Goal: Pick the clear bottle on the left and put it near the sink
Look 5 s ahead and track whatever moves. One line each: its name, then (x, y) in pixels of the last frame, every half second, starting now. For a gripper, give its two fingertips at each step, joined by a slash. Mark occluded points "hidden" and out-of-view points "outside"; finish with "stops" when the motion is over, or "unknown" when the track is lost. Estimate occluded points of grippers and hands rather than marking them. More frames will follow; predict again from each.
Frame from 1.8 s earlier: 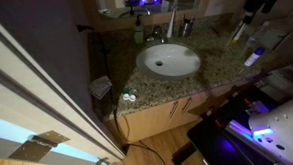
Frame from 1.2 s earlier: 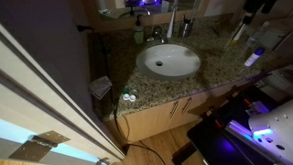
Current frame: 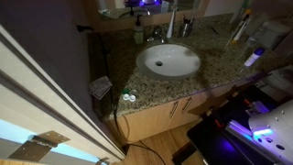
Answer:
robot gripper: outside outside outside outside outside outside (272, 12)/(283, 15) (262, 18)/(269, 26) (260, 21)/(265, 29) (258, 25)/(261, 32) (260, 22)/(262, 28)

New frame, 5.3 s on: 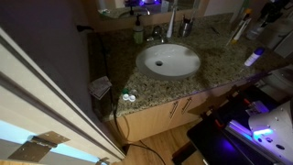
clear plastic bottle: (258, 27) (257, 15) (249, 9) (231, 5) (217, 5) (198, 5) (185, 9) (173, 14) (160, 31) (147, 48) (139, 58)
robot gripper: (261, 19)/(263, 25) (260, 6)/(265, 12) (257, 1)/(263, 7) outside outside outside outside outside outside (137, 47)/(151, 51) (132, 53)/(146, 56)

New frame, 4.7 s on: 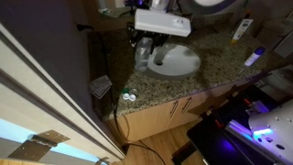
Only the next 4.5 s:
clear plastic bottle: (143, 53) (136, 60) (129, 67) (138, 64) (148, 59) (143, 63) (137, 69) (133, 76) (135, 76) (136, 77)
robot gripper: (137, 47)/(151, 51) (130, 55)/(144, 58) (122, 63)/(136, 66) (132, 58)/(146, 61) (141, 52)/(155, 57) (137, 57)/(150, 62) (130, 63)/(144, 68) (127, 71)/(141, 74) (128, 72)/(142, 74) (129, 72)/(144, 74)

